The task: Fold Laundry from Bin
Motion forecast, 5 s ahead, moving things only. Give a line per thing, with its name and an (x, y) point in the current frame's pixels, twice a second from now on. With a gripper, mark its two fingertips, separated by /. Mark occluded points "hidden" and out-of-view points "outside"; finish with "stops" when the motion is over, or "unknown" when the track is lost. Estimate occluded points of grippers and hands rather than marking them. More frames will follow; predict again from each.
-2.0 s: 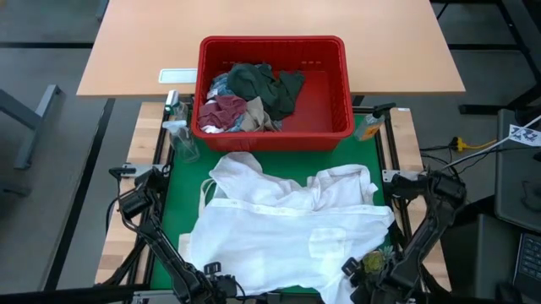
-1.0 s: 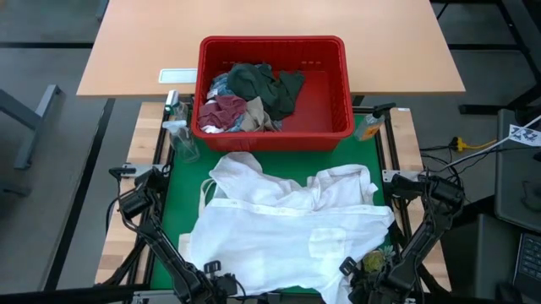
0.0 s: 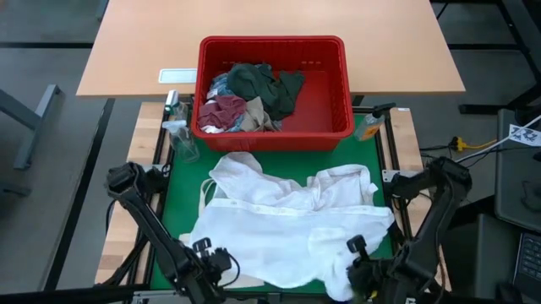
white button-up shirt: (289, 225) (290, 224) (292, 225) (292, 225) (292, 224) (292, 221) (289, 212) stops
small plant in black pot: (372, 265) (373, 268) (375, 274) (376, 278) stops
robot's left gripper: (221, 272)/(221, 272) (223, 268)/(223, 268) (229, 271)/(229, 271) (230, 270)/(230, 270) (230, 270)/(230, 270) (225, 254)/(225, 254) (217, 223)/(217, 223) (216, 209)/(216, 209) (215, 204)/(215, 204) (214, 201)/(217, 206) (233, 214)/(236, 219)
robot's right gripper: (348, 268)/(348, 268) (359, 264)/(359, 264) (385, 280)/(385, 279) (388, 282)/(387, 280) (386, 280)/(386, 280) (378, 252)/(378, 252) (373, 220)/(373, 220) (378, 200)/(378, 200) (377, 197)/(377, 196) (377, 202)/(380, 193) (382, 220)/(383, 210)

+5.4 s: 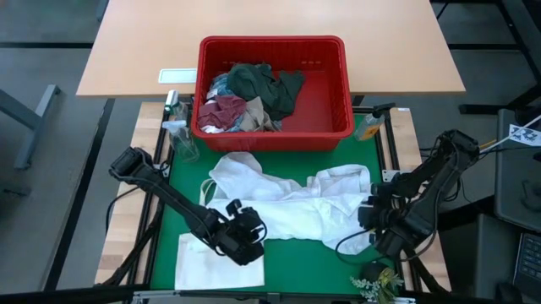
cream canvas tote bag: (221, 241) (221, 241) (221, 241) (221, 241) (221, 241) (221, 241) (221, 241) (221, 242) (216, 243) (209, 246) (208, 246)
robot's left gripper: (261, 223)/(264, 228) (262, 221)/(265, 226) (262, 221)/(265, 226) (263, 222)/(266, 227) (265, 226)/(268, 232) (264, 227)/(267, 232) (264, 226)/(266, 232) (251, 228)/(253, 233) (240, 233)/(241, 238) (231, 238)/(233, 244) (231, 238)/(232, 244)
robot's right gripper: (362, 212)/(362, 203) (356, 201)/(356, 193) (358, 169)/(362, 161) (351, 222)/(354, 213) (353, 251)/(355, 242) (348, 251)/(350, 242) (347, 248)/(349, 243) (358, 245)/(358, 244) (380, 240)/(380, 240) (388, 229)/(388, 228) (386, 229)/(387, 227)

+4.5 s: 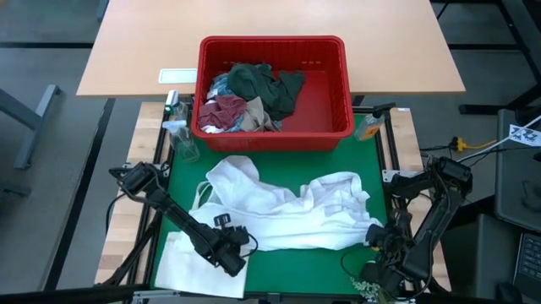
robot's right gripper: (388, 229)/(388, 228) (386, 229)/(387, 227) (398, 240)/(401, 228) (384, 256)/(384, 244) (377, 255)/(377, 243) (384, 252)/(384, 240) (382, 265)/(382, 252) (375, 265)/(376, 252) (371, 260)/(373, 248) (375, 251)/(375, 250) (389, 236)/(390, 235)

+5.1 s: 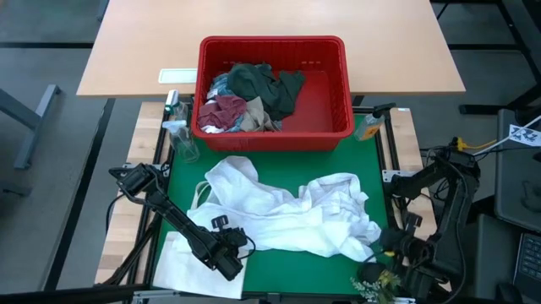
robot's left gripper: (234, 238)/(236, 243) (234, 237)/(236, 243) (235, 237)/(236, 242) (235, 237)/(236, 242) (232, 238)/(233, 243) (230, 238)/(231, 244) (238, 244)/(239, 250) (246, 235)/(248, 241) (254, 235)/(256, 241) stops
robot's right gripper: (389, 236)/(390, 236) (389, 237)/(390, 233) (380, 235)/(385, 226) (366, 233)/(367, 226) (366, 231)/(366, 230) (379, 211)/(379, 210) (384, 211)/(384, 210) (352, 229)/(352, 229) (354, 237)/(354, 236) (379, 221)/(379, 221) (381, 226)/(381, 225)

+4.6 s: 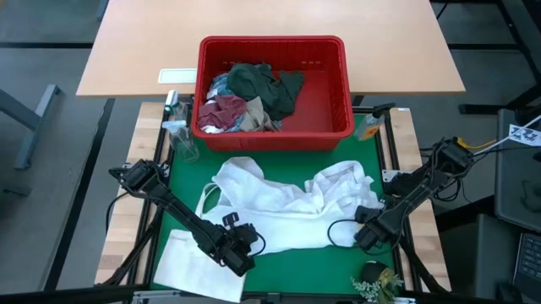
robot's left gripper: (249, 236)/(251, 242) (250, 229)/(252, 234) (244, 188)/(247, 194) (248, 179)/(249, 184) (255, 187)/(256, 193) (281, 191)/(282, 197) (290, 192)/(292, 197) (291, 192)/(292, 197) (291, 192)/(292, 198) (290, 192)/(292, 197) (274, 192)/(276, 197)
robot's right gripper: (380, 221)/(380, 221) (382, 225)/(383, 225) (374, 224)/(374, 223) (366, 217)/(366, 216) (354, 189)/(354, 188) (340, 162)/(341, 160) (331, 179)/(331, 173) (317, 181)/(316, 175) (315, 181)/(314, 175) (321, 186)/(319, 183) (329, 176)/(329, 176)

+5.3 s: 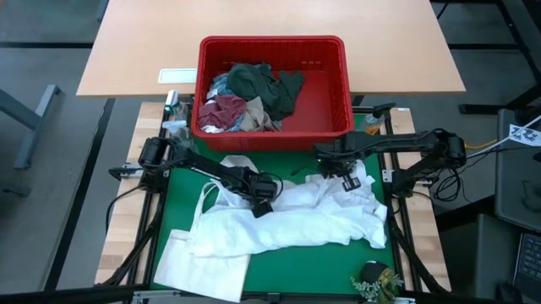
white button-up shirt: (289, 210) (287, 205) (287, 204) (287, 204) (287, 203) (287, 203) (290, 209) (293, 217) stops
robot's left gripper: (256, 192)/(258, 197) (251, 191)/(253, 196) (258, 183)/(259, 188) (262, 190)/(263, 194) (255, 224)/(256, 229) (251, 239)/(253, 244) (244, 246)/(245, 251) (240, 252)/(241, 257) (253, 234)/(254, 239) (265, 189)/(268, 198) (263, 166)/(267, 177)
robot's right gripper: (340, 170)/(340, 170) (358, 163)/(358, 163) (358, 167)/(358, 165) (363, 163)/(363, 156) (348, 191)/(347, 184) (343, 219)/(341, 212) (353, 223)/(352, 216) (366, 240)/(363, 234) (365, 229)/(362, 222) (361, 225)/(358, 217) (362, 222)/(359, 215)

